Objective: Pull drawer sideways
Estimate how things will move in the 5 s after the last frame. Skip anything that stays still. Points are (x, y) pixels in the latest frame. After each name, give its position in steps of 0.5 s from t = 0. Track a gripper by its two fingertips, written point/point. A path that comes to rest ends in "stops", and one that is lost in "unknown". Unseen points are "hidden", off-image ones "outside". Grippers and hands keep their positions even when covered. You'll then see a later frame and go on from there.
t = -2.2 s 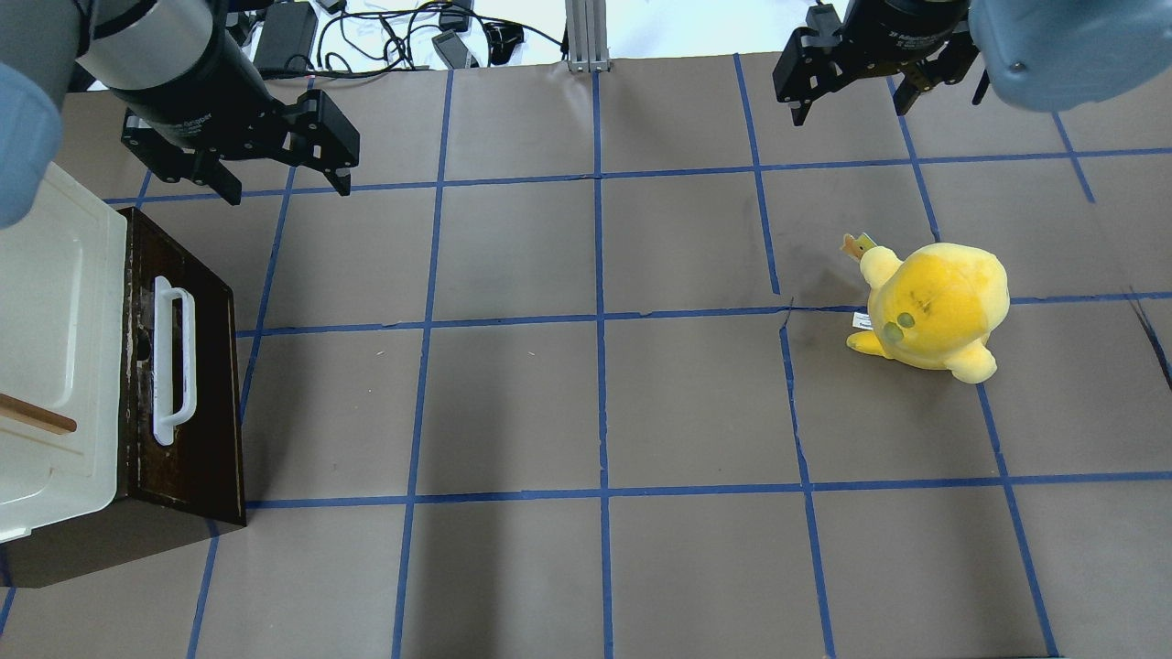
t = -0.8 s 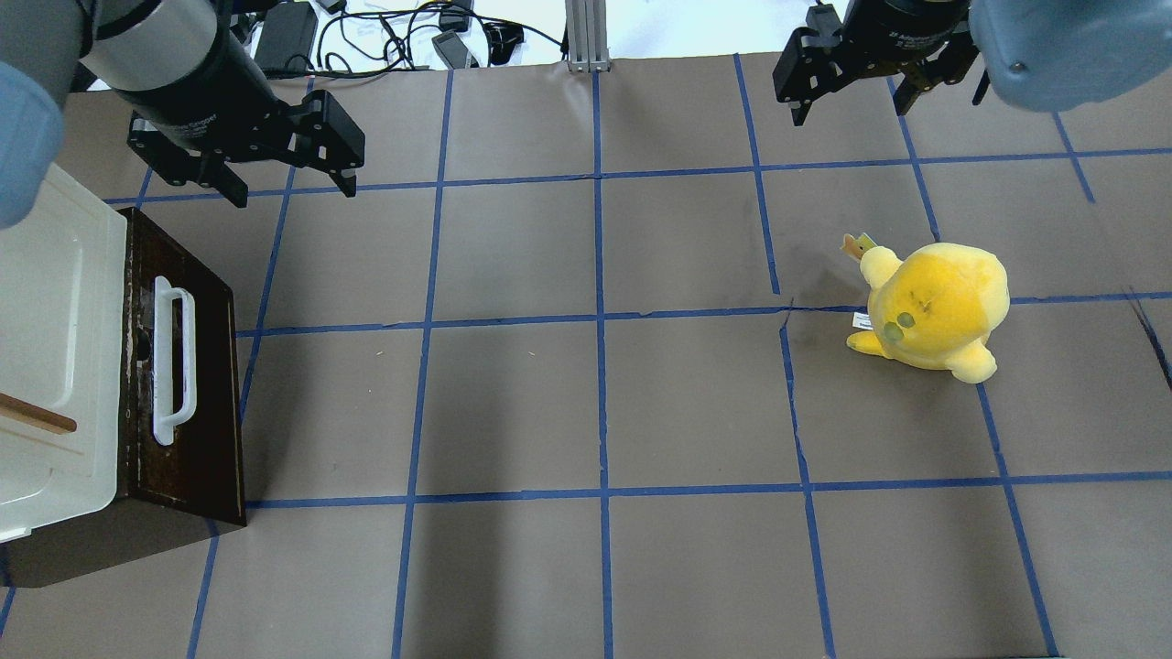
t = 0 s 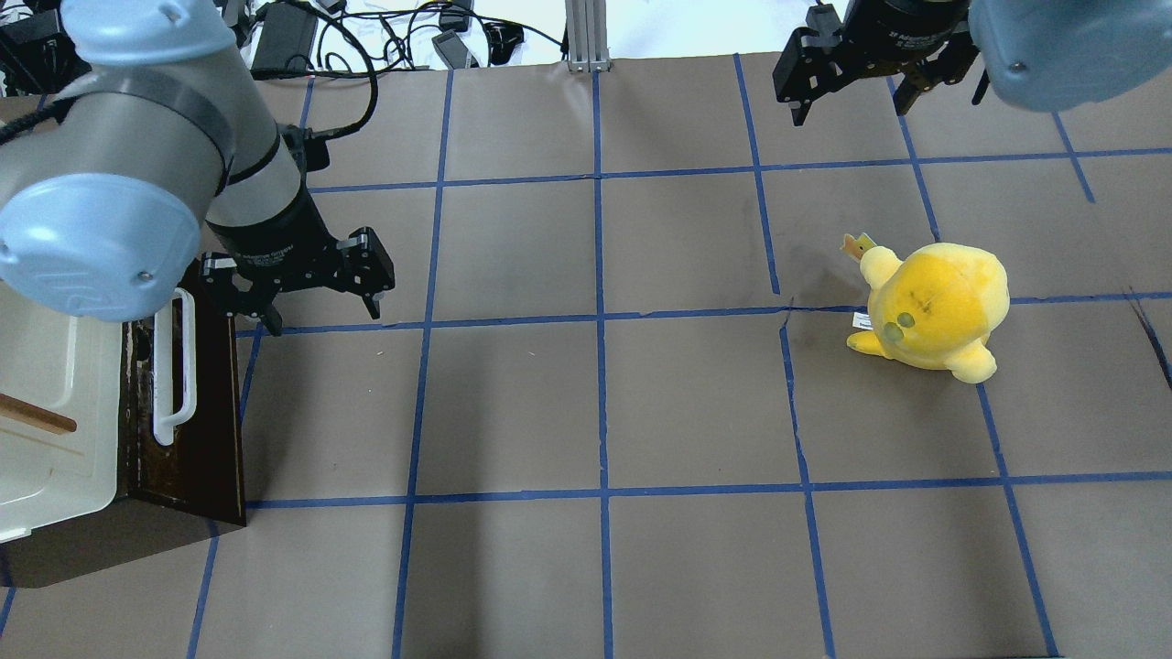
robot's left gripper: (286, 327)/(374, 310) (253, 399)/(337, 386) (221, 388)/(303, 397) (165, 356)/(240, 390) (171, 342)/(239, 379) (165, 349)/(231, 384) (170, 370)/(202, 387) (169, 369)/(197, 383) (174, 368)/(191, 378) (177, 365)/(193, 374) (188, 357)/(204, 366)

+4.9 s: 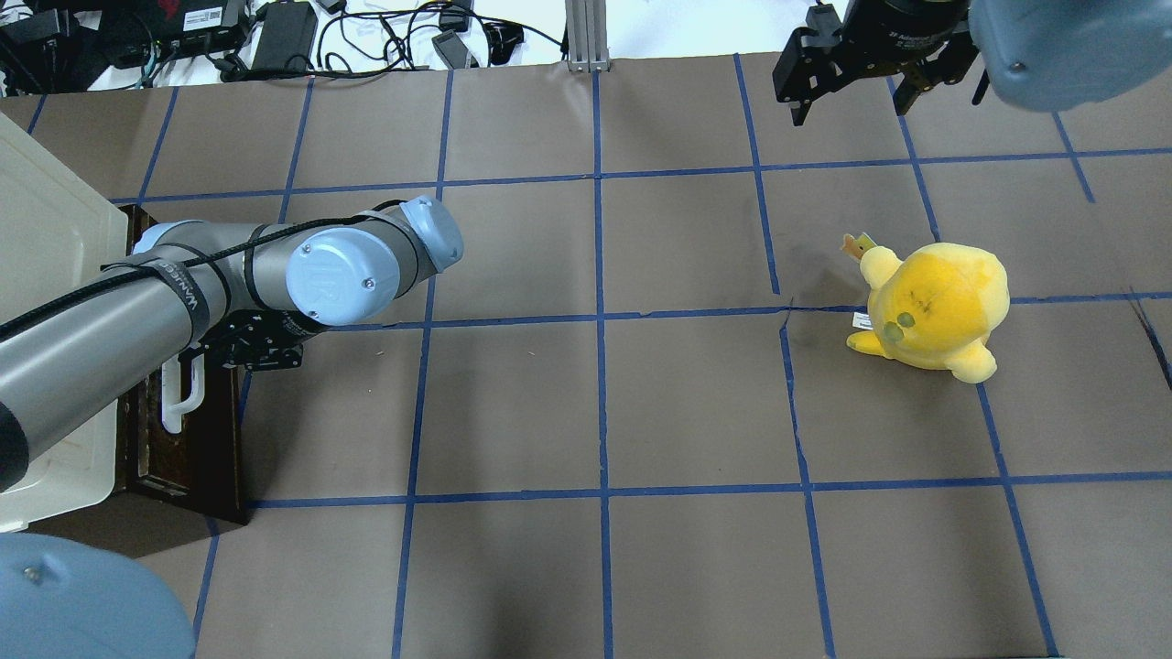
dark wooden drawer with white handle: (154, 357) (167, 354) (177, 352) (187, 351) (194, 350) (201, 350) (206, 349) stops
robot's left gripper: (184, 359)/(200, 368) (201, 352)/(216, 361) (218, 346)/(234, 355) (235, 343)/(250, 352) (251, 338)/(265, 347) (267, 335)/(281, 345) (277, 334)/(291, 344) (279, 331)/(296, 343) (263, 294)/(331, 325) (205, 269)/(314, 285) (172, 282)/(293, 264)

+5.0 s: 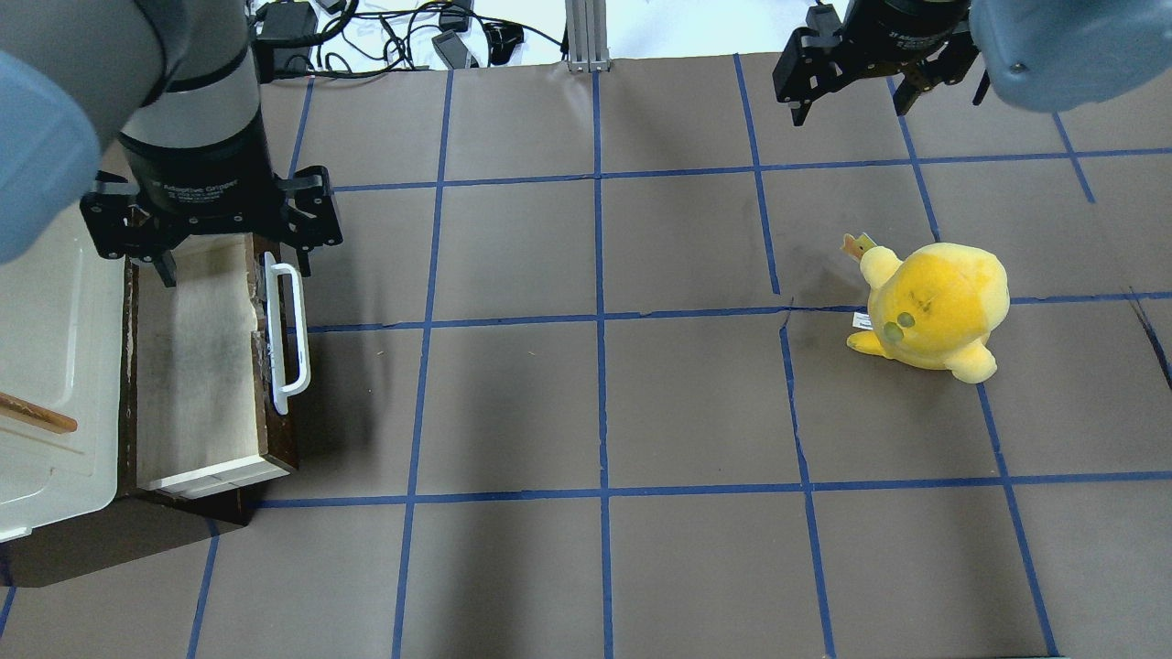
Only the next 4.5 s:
robot's left gripper: (171, 282)/(292, 263) (138, 266)/(257, 236) (188, 232)/(293, 203) (207, 234)/(308, 205) (215, 236)/(315, 207) (240, 235)/(339, 210) (258, 224)/(355, 207) (264, 223)/(361, 209) (259, 219)/(356, 205) (256, 215)/(354, 201)

